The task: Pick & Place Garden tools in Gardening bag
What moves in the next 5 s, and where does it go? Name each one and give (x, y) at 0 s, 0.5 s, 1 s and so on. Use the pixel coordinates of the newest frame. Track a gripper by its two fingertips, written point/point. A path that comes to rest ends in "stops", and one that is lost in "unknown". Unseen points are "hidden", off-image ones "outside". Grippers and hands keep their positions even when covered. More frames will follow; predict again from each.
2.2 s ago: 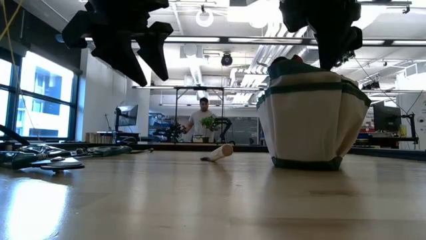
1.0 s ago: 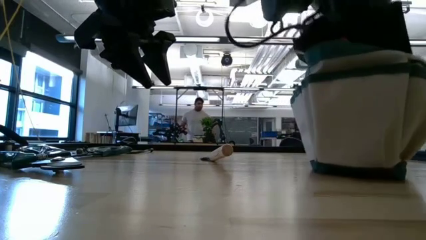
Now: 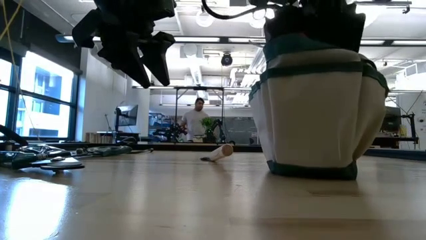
small wooden-handled trowel: (217, 153) (217, 153) (217, 153) (217, 153) (217, 153) (217, 153) (217, 153) (220, 153) (223, 154) (223, 156) (211, 143)
robot's left gripper: (167, 84)/(149, 86) (167, 84)/(149, 86) (164, 86)/(146, 88) (193, 84)/(168, 94) (210, 93)/(180, 105) (224, 134)/(199, 150) (233, 131)/(206, 150) (241, 143)/(215, 163) (241, 146)/(216, 165) (223, 169)/(218, 172) (210, 154)/(205, 156)
robot's right gripper: (336, 108)/(336, 108) (336, 72)/(336, 72) outside outside outside outside outside outside outside outside outside

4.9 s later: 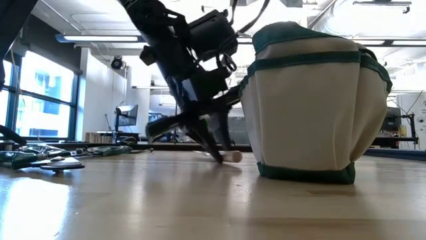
small wooden-handled trowel: (218, 156) (184, 89) hidden hidden (265, 3) (270, 14) (276, 28) (282, 45) (285, 52) hidden hidden
robot's left gripper: (217, 163)/(212, 166) (198, 82)/(195, 83) outside outside outside outside (277, 18)/(278, 14) (282, 37)/(283, 33) (284, 41)/(284, 37) stops

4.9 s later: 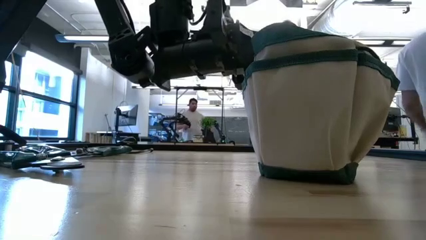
robot's left gripper: (285, 44)/(285, 40) (285, 46)/(285, 35) (274, 6)/outside (211, 45)/(206, 34) (133, 97)/(136, 94) (119, 121)/(124, 123) (115, 141)/(120, 143) (116, 142)/(120, 145) (114, 151)/(119, 153) (115, 155)/(120, 158) (119, 157)/(119, 158)

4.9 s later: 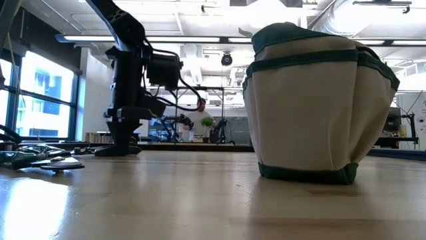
green-handled pruning shears: (106, 151) (106, 151) (107, 149) (107, 140) (126, 121) (170, 55) (177, 21) (179, 0) (177, 0) (181, 0) (183, 0)
robot's left gripper: (118, 157)/(119, 158) (120, 157)/(120, 158) (123, 150)/(123, 151) (130, 138)/(131, 139) (148, 115)/(149, 114) (189, 32)/(188, 28) outside outside outside outside outside
robot's right gripper: outside outside outside (258, 0)/(258, 0) (251, 7)/(251, 7) (255, 1)/(255, 2) outside outside outside outside outside

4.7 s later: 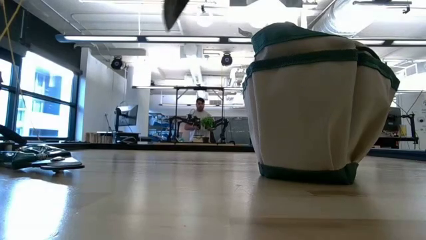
canvas gardening bag with green trim: (318, 104) (318, 104) (318, 104) (318, 104) (318, 104) (321, 104) (326, 104) (329, 104) (329, 104) (329, 104) (333, 105)
green-handled pruning shears: (183, 0) (183, 0) (184, 0) (188, 1) (196, 1) (201, 2) hidden hidden (328, 0) (331, 25) (318, 48)
robot's left gripper: outside outside outside outside outside outside outside (211, 14)/outside (210, 15)/outside (210, 17)/(197, 1) (207, 22)/(195, 7)
robot's right gripper: outside outside outside outside outside outside outside outside outside (322, 21)/(324, 24) (311, 47)/(313, 49)

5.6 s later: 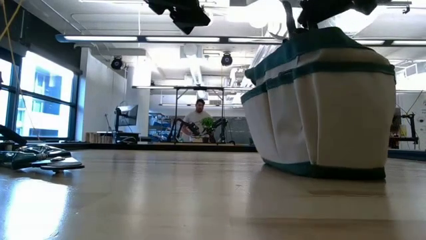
canvas gardening bag with green trim: (320, 104) (317, 106) (331, 104) (350, 101) (370, 95) (383, 93) (395, 91) stops
green-handled pruning shears: (300, 43) (287, 54) (292, 64) (297, 71) (294, 69) hidden hidden hidden hidden hidden hidden
robot's left gripper: (207, 22)/(195, 7) (206, 23)/(194, 8) (206, 23)/(194, 8) (206, 23)/(194, 8) (207, 23)/(195, 7) (206, 23)/(194, 8) (207, 25)/(195, 11) (196, 28)/(179, 14) (193, 26)/(175, 10) stops
robot's right gripper: (294, 40)/(297, 42) (279, 54)/(282, 54) (279, 60)/(282, 61) (299, 74)/(301, 75) (291, 70)/(293, 72) (299, 67)/(301, 69) (308, 31)/(309, 35) (314, 12)/(310, 17) outside outside/(305, 3) outside

